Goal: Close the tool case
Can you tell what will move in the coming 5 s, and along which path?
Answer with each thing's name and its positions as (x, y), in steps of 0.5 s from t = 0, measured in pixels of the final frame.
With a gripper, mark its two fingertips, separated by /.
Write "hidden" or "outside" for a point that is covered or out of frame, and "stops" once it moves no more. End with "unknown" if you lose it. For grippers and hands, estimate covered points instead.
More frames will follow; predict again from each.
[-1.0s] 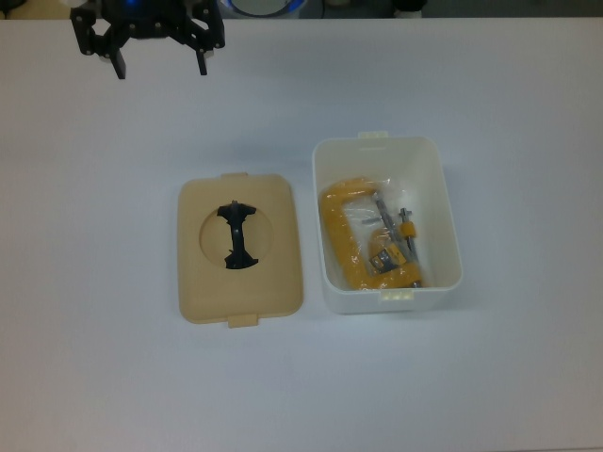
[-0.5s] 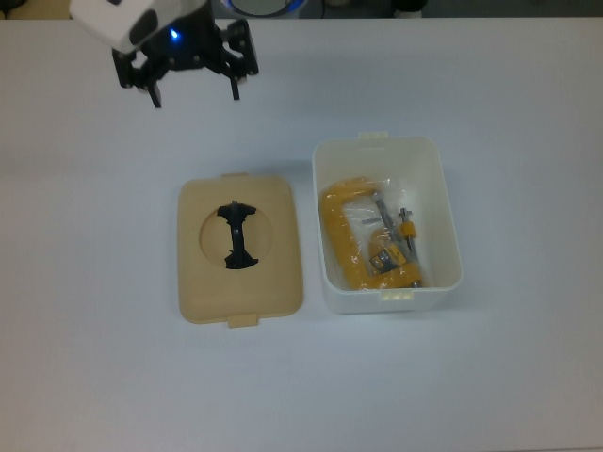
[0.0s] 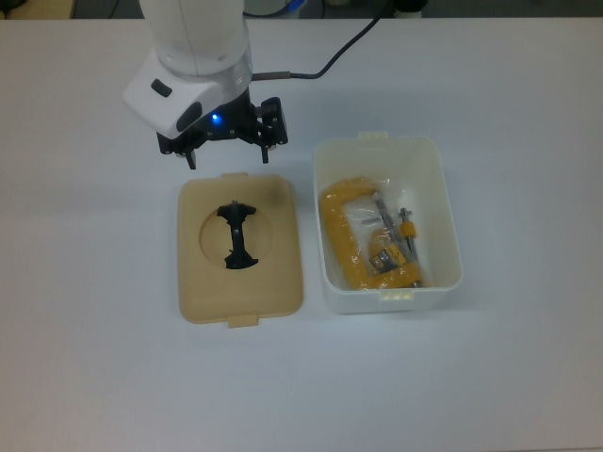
tan case lid with black handle: (240, 249) (240, 249) (240, 249) (240, 249) (240, 249) (239, 247) (225, 232) (209, 203) (224, 183) (281, 173) (334, 171)
gripper: (196, 163)/(262, 159) (206, 192)/(268, 187) (208, 219)/(267, 216) (216, 225)/(260, 223) (229, 227)/(248, 226) (236, 227)/(242, 227) (221, 206)/(228, 206) (202, 170)/(209, 170) (214, 145)/(222, 145) (282, 138)/(289, 138) (338, 134)/(346, 134)

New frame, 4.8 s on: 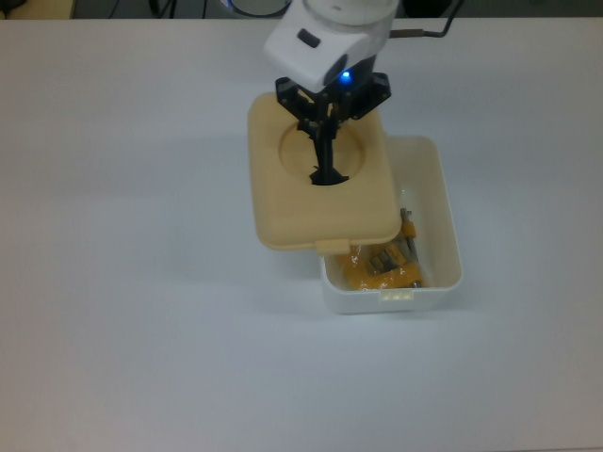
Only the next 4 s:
tan case lid with black handle: (323, 170) (354, 173) (369, 190) (381, 203) (386, 204) stops
gripper: (323, 135)/(330, 134) (355, 138)/(362, 137) (374, 162)/(382, 162) (381, 170)/(388, 170) (388, 174)/(400, 174) (374, 173)/(424, 173) (360, 138)/(427, 139) (313, 102)/(383, 102) (225, 100)/(297, 101)

